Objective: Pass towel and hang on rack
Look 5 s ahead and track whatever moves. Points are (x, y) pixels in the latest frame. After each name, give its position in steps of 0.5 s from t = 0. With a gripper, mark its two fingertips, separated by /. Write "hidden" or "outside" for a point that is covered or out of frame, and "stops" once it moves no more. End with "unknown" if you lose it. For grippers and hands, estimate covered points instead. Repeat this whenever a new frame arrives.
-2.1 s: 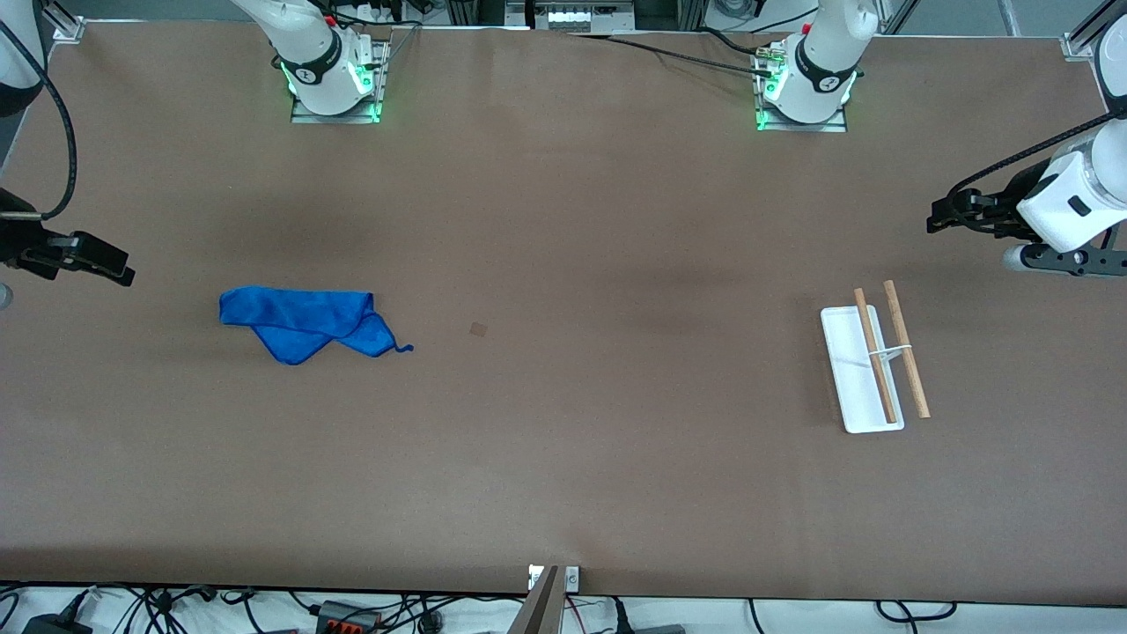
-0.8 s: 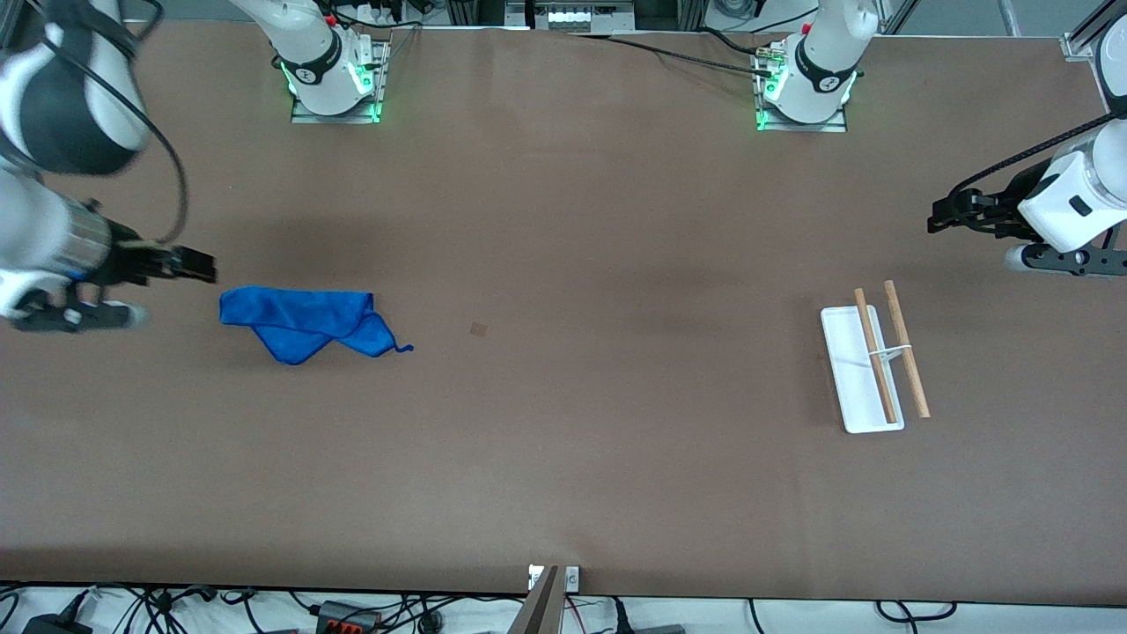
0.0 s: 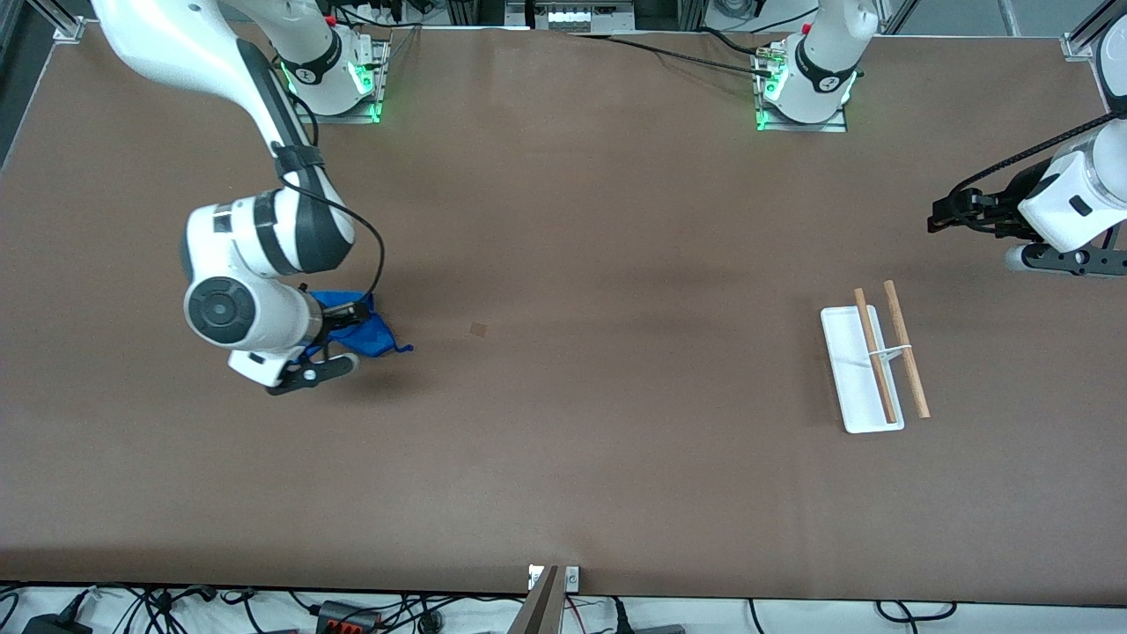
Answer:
blue towel: (310, 322) (310, 322) (310, 322) (310, 322) (312, 325) (365, 343) (504, 342) (596, 303) (632, 283) (635, 280) (638, 275)
robot's left gripper: (931, 226)/(993, 232) (931, 226)/(993, 231) (931, 226)/(993, 231) (931, 226)/(993, 231) (931, 226)/(993, 231) (932, 226)/(993, 231) (932, 225)/(993, 230) (935, 225)/(996, 229) (928, 232)/(985, 248) (886, 268)/(923, 311) (843, 280)/(864, 327)
robot's right gripper: (305, 335)/(355, 320) (344, 365)/(382, 334) (366, 360)/(396, 330) (363, 366)/(389, 336) (371, 359)/(383, 344) (389, 364)/(390, 363) (506, 306)/(507, 305) (610, 262)/(611, 261) (649, 240)/(650, 240) (657, 237)/(658, 236) (663, 231)/(664, 231)

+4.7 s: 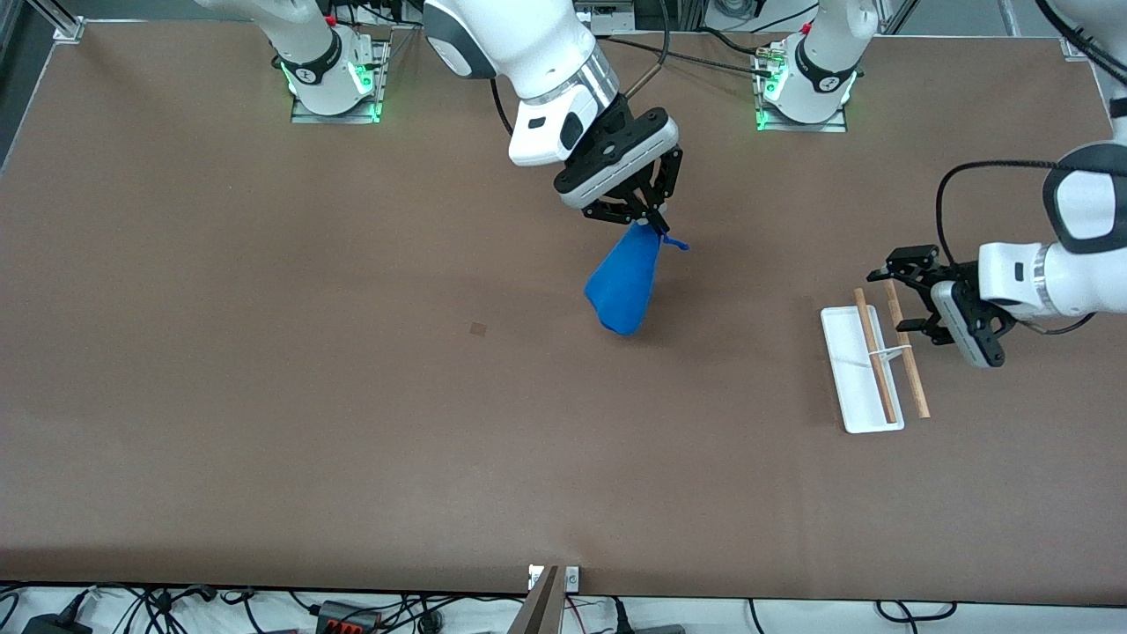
blue towel: (627, 282) (644, 271) (637, 276) (639, 270) (641, 275) (634, 271) (632, 269) (631, 269) (633, 277) (637, 288) (667, 343)
robot's left gripper: (869, 279)/(895, 325) (813, 281)/(825, 333) (757, 291)/(757, 343) (698, 292)/(697, 343) (666, 304)/(668, 355) (652, 310)/(654, 361) (642, 297)/(641, 346) (638, 288)/(636, 327) (633, 294)/(632, 311) (638, 313)/(639, 315) (672, 322)/(672, 323)
robot's right gripper: (662, 232)/(663, 231) (663, 231)/(665, 231) (664, 231)/(665, 231) (666, 229)/(667, 229) (666, 229)/(667, 229) (666, 230)/(667, 229) (666, 230)/(667, 229) (666, 230)/(667, 229) (666, 229)/(667, 229) (666, 231)/(667, 230) (622, 256)/(658, 236)

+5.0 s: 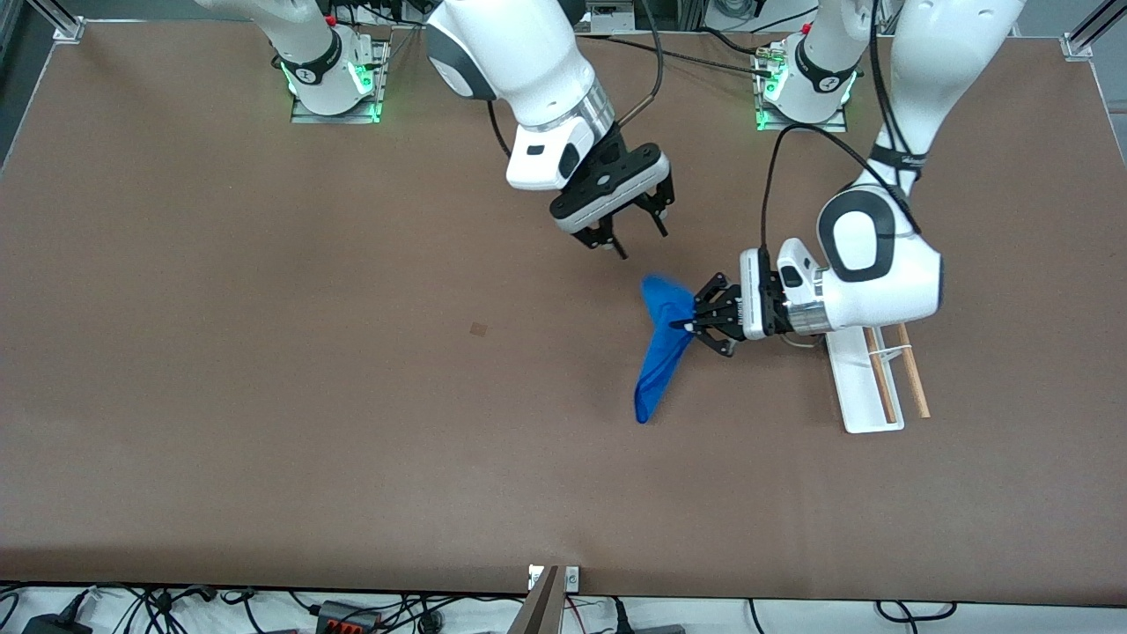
blue towel: (664, 343) (741, 337) (814, 331) (868, 333) (885, 333) stops
robot's left gripper: (670, 322)/(670, 323) (751, 322)/(751, 324) (840, 327)/(841, 328) (917, 326)/(918, 327) (929, 344)/(929, 346) (923, 344)/(924, 347) (918, 334)/(926, 358) (924, 318)/(937, 366) (930, 317)/(942, 365) (937, 306)/(947, 353) (953, 293)/(962, 340)
robot's right gripper: (626, 255)/(660, 236) (446, 298)/(514, 285) (296, 316)/(363, 323) (167, 330)/(230, 348) (46, 280)/(117, 290) (38, 278)/(111, 281) (44, 269)/(117, 272) (71, 255)/(139, 257) (81, 251)/(148, 252) (73, 243)/(142, 244) (73, 242)/(143, 243)

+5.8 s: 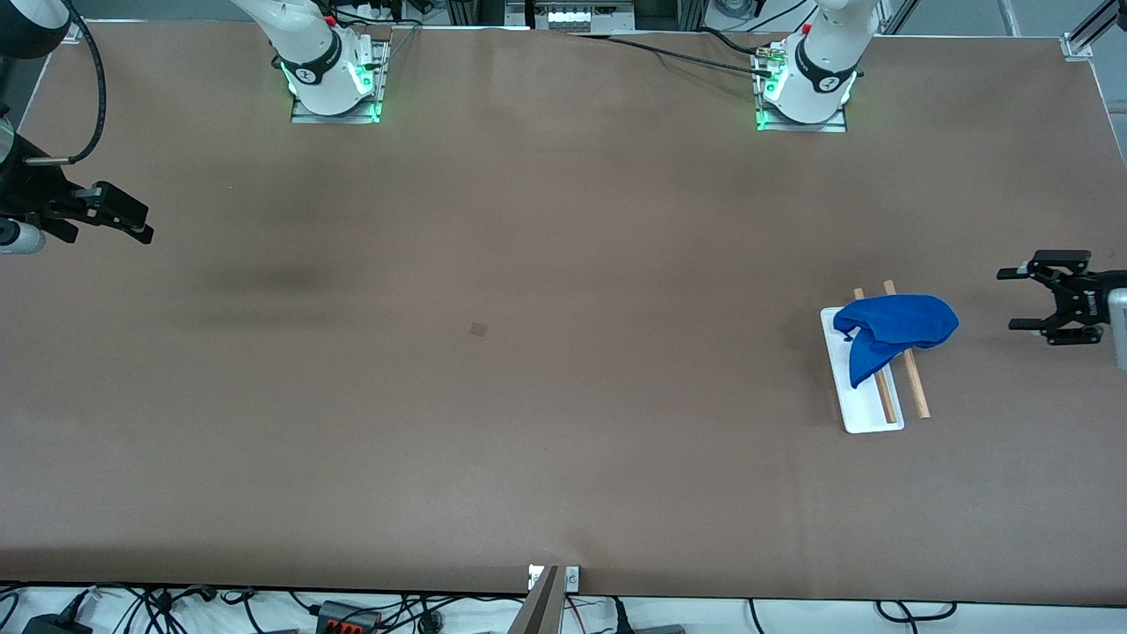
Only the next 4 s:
robot's left gripper: (997, 277)/(1008, 323) (1004, 263)/(1029, 299) (982, 226)/(1033, 253) (976, 220)/(1034, 239) (979, 216)/(1039, 234) (975, 205)/(1041, 202) (950, 187)/(1015, 177) stops

